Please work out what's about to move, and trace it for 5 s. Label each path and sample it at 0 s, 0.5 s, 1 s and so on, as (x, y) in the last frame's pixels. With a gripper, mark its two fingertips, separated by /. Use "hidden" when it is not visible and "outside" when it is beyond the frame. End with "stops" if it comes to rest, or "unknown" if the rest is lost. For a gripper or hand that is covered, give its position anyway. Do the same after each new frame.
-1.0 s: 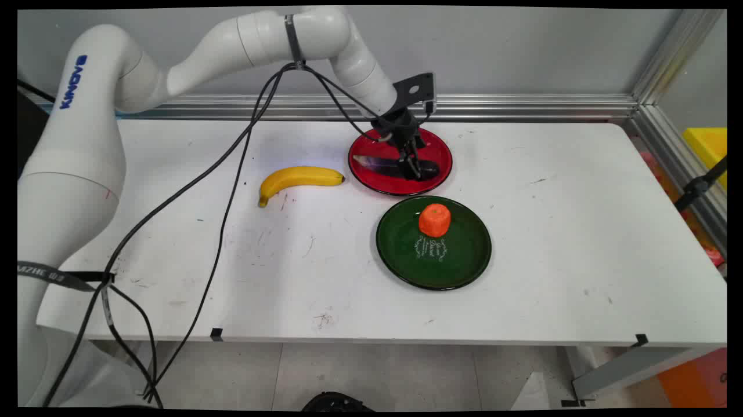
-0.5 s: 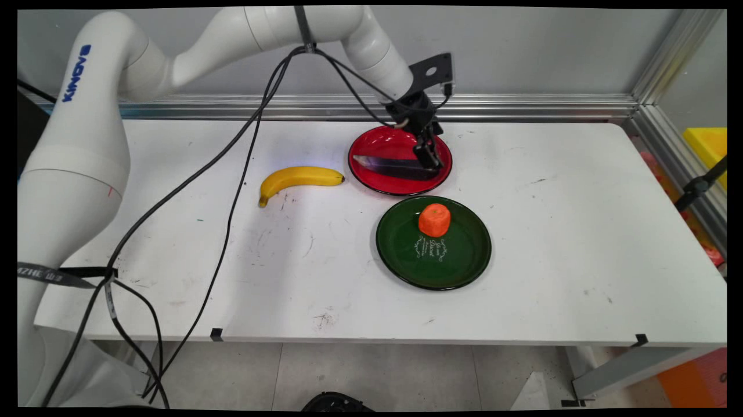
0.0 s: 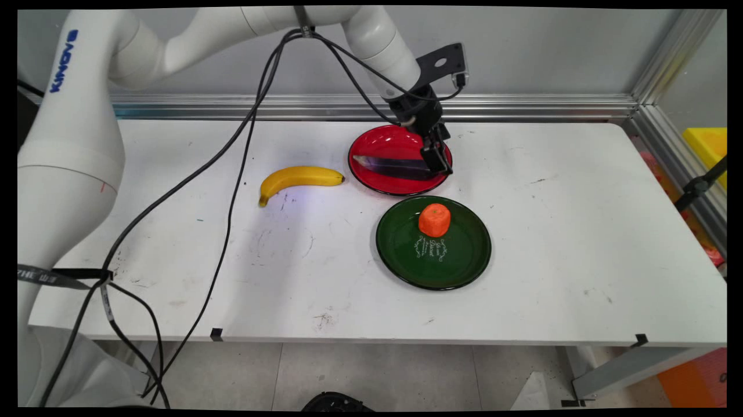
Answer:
orange carrot piece: (434, 220) (434, 220) (434, 220) (434, 220) (434, 220) (434, 220) (434, 220) (435, 223) (438, 201) (435, 163) (423, 138)
black robot gripper: (445, 175)/(445, 149) (441, 193)/(442, 166) (438, 212)/(439, 183) (434, 230)/(436, 200) (432, 233)/(435, 204) (433, 236)/(435, 207) (433, 236)/(435, 209) (432, 234)/(434, 213) (434, 210)/(437, 191) (430, 171)/(434, 154) (418, 147)/(422, 131)

